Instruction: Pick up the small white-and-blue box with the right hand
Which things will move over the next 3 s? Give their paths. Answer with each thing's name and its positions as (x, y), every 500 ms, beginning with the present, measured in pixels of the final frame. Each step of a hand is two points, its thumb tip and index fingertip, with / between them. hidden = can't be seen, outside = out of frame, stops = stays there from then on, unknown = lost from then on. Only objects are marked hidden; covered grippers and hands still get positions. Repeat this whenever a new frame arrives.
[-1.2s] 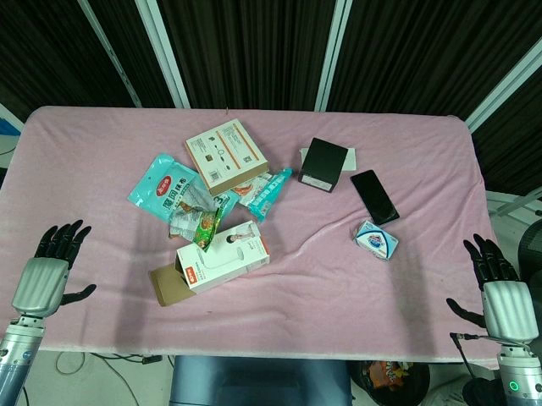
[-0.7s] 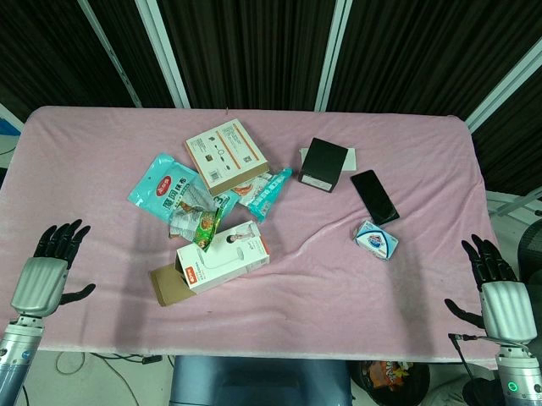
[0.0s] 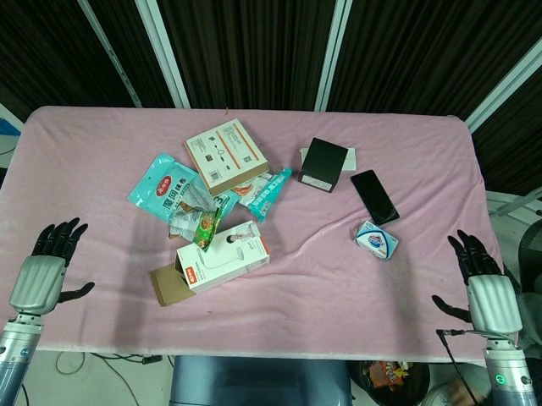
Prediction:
small white-and-blue box: (376, 240) (376, 240) (376, 240) (376, 240) (374, 239) (374, 233) (397, 258)
right robot hand: (432, 296)/(448, 236) (380, 283)/(385, 224) (358, 258)/(361, 203) (359, 251)/(360, 202) (362, 250)/(362, 220) (359, 243)/(360, 211) (381, 269)/(384, 232)

